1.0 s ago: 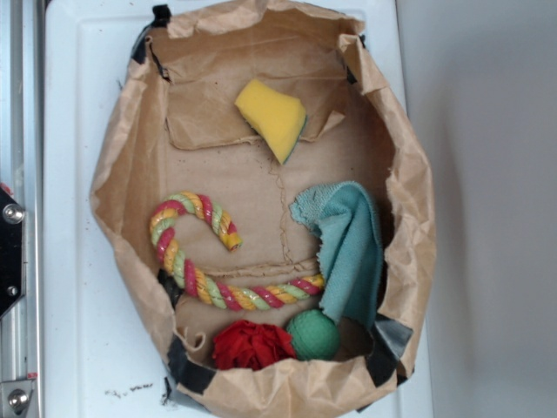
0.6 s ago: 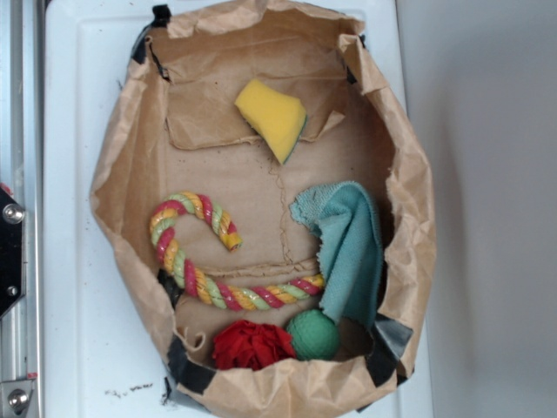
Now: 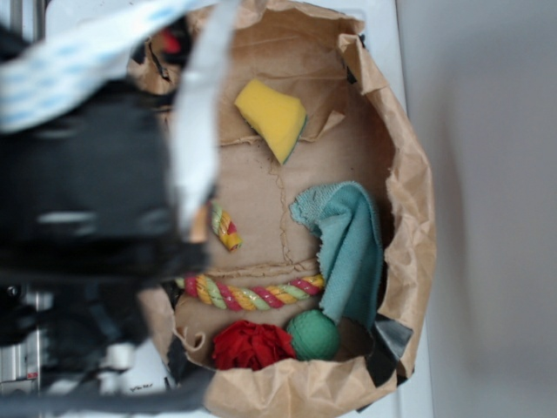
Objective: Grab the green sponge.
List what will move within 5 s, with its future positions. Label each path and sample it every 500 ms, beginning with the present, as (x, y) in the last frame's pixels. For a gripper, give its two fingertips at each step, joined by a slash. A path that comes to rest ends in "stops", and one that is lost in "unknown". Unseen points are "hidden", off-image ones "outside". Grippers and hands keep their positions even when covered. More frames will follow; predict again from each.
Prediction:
black gripper: (126, 335)/(144, 196) (205, 300)/(227, 163) (226, 257)/(255, 127) (238, 217)/(279, 100) (245, 172)/(284, 77) (270, 166)/(309, 78) (268, 169)/(308, 83) (267, 172)/(308, 89) (274, 176)/(313, 96) (273, 169)/(309, 100) (276, 145)/(293, 112)

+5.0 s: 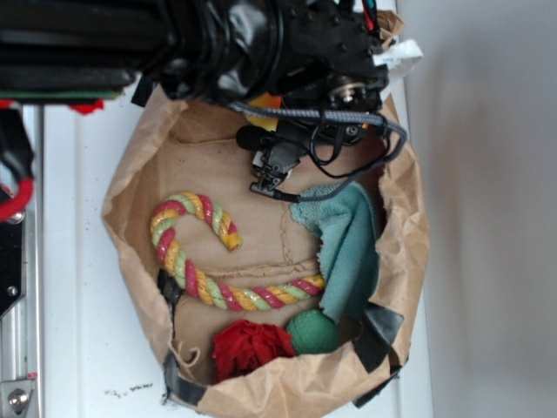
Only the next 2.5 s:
yellow and green sponge: (278, 123) (257, 133) (198, 193) (208, 192) (217, 190) (232, 190)
black gripper: (276, 145)/(293, 112) (261, 152)/(276, 121) (207, 217)/(221, 181) (226, 216)/(234, 179) (244, 215)/(246, 177) (263, 215)/(261, 176)

